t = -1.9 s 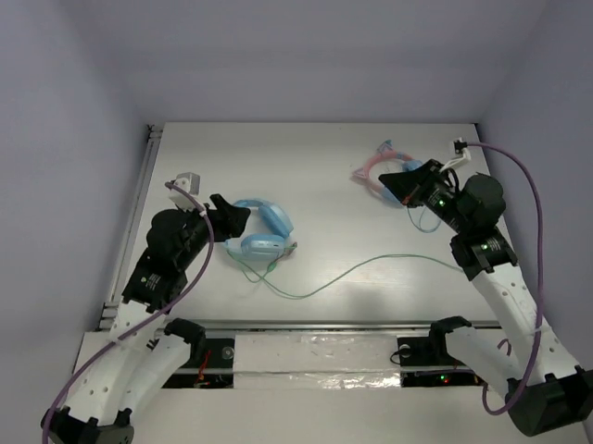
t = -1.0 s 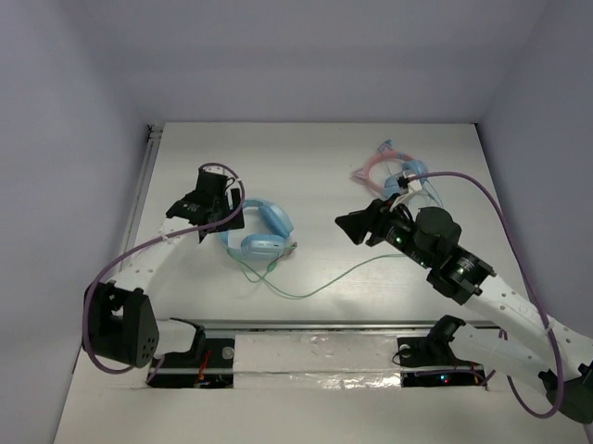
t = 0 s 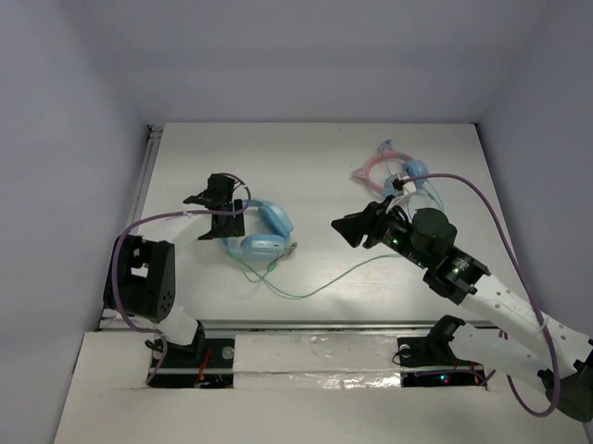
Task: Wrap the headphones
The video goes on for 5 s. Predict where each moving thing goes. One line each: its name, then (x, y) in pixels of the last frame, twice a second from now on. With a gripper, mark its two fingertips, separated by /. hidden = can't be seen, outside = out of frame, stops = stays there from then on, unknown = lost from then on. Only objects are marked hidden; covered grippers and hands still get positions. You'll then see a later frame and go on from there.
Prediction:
light blue headphones with green cable: (259, 231) (259, 231) (267, 219) (271, 157) (279, 153) (277, 143) (260, 153) (265, 203) (284, 230) (296, 243) (295, 229)
robot's left gripper: (212, 237)/(236, 235) (218, 234)/(238, 232) (227, 220)/(231, 219) (227, 156)/(231, 156) (238, 153)/(242, 152) (235, 141)/(239, 140) (214, 158)/(218, 156) (216, 204)/(220, 203) (242, 225)/(246, 226) (262, 226)/(266, 227) (264, 215)/(267, 216)
robot's right gripper: (332, 222)/(341, 218) (330, 223)/(336, 221) (330, 224)/(330, 224) (308, 236)/(321, 226) (289, 246)/(302, 242) (273, 270)/(280, 268) (276, 284)/(276, 284) (296, 257)/(296, 257) (305, 203)/(305, 203) (333, 167)/(333, 167) (343, 188)/(343, 188)

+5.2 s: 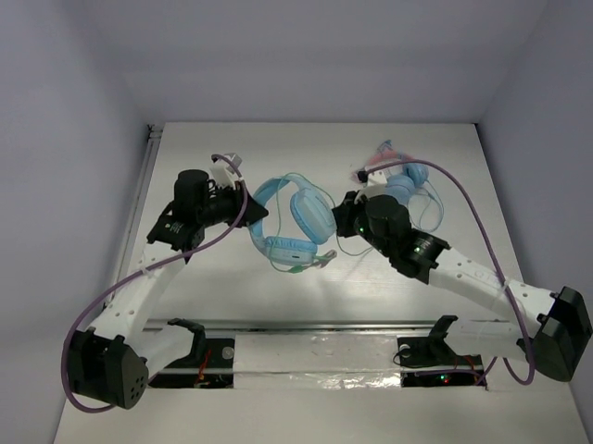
light blue headphones with green cable: (294, 223) (292, 200) (283, 176) (271, 153) (257, 143) (258, 170) (268, 219) (283, 245) (294, 255) (299, 254) (298, 248)
robot's left gripper: (264, 210)/(267, 211) (259, 191)/(262, 191) (255, 176)/(258, 176) (243, 160)/(245, 158) (228, 157)/(230, 155) (213, 176)/(216, 174) (228, 231)/(232, 229) (242, 248)/(246, 247) (257, 257)/(261, 257) (260, 248)/(263, 248) (258, 240)/(262, 240)
robot's right gripper: (328, 210)/(328, 210) (306, 227)/(306, 227) (290, 244)/(293, 242) (282, 271)/(285, 269) (271, 301)/(274, 299) (257, 327)/(257, 327) (277, 286)/(277, 286) (307, 237)/(307, 237) (320, 216)/(320, 216) (325, 201)/(325, 201) (317, 213)/(318, 213)

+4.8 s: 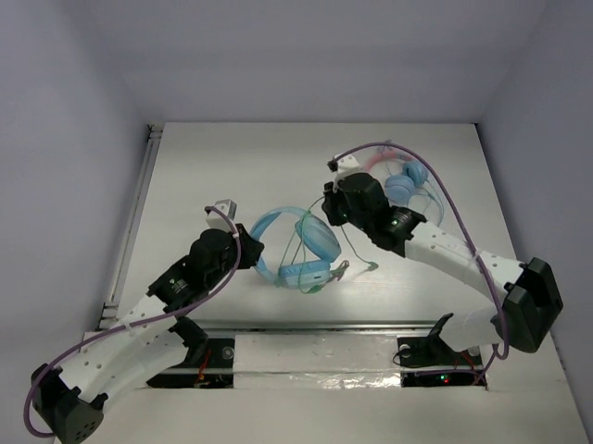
light blue headphones with green cable: (299, 249) (296, 247) (303, 221) (302, 213) (303, 212) (307, 208) (308, 207) (308, 207) (310, 205) (312, 191) (314, 185)
robot's left gripper: (258, 244)/(262, 244) (257, 236)/(261, 236) (263, 216)/(267, 216) (263, 206)/(267, 205) (265, 205)/(269, 204) (269, 202)/(273, 201) (270, 201)/(274, 200) (271, 201)/(275, 201) (274, 203)/(278, 202) (277, 196)/(281, 195) (275, 186)/(279, 184)
robot's right gripper: (324, 204)/(324, 204) (309, 227)/(311, 226) (308, 233)/(313, 230) (316, 238)/(320, 236) (318, 233)/(322, 232) (319, 229)/(325, 228) (326, 224)/(335, 223) (322, 223)/(330, 222) (321, 221)/(327, 219) (312, 233)/(312, 233) (307, 255)/(307, 255)

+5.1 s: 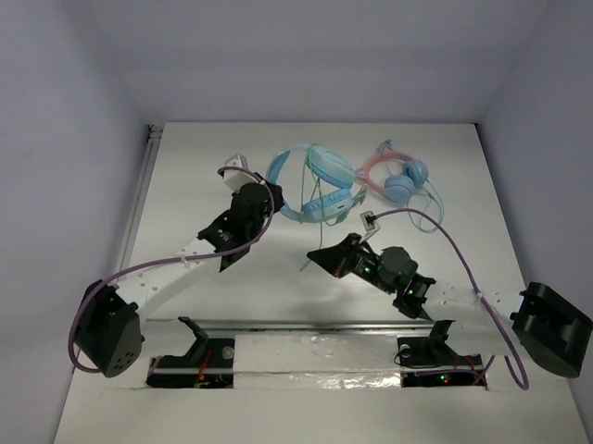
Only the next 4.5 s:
light blue headphones with green cable: (314, 184) (307, 214) (301, 225) (295, 230) (293, 230) (296, 228) (318, 249) stops
robot's left gripper: (274, 188)/(278, 185) (271, 221)/(274, 219) (266, 240)/(269, 239) (264, 246)/(267, 244) (261, 249)/(266, 247) (264, 249)/(269, 247) (283, 252)/(288, 251) (286, 254)/(290, 253) (254, 215)/(283, 207) (230, 198)/(260, 193)
robot's right gripper: (306, 255)/(306, 255) (294, 252)/(294, 252) (286, 254)/(287, 256) (285, 256)/(285, 256) (280, 256)/(280, 256) (280, 257)/(280, 257) (289, 263)/(292, 264) (311, 244)/(311, 244) (354, 214)/(357, 214) (459, 190)/(472, 200)

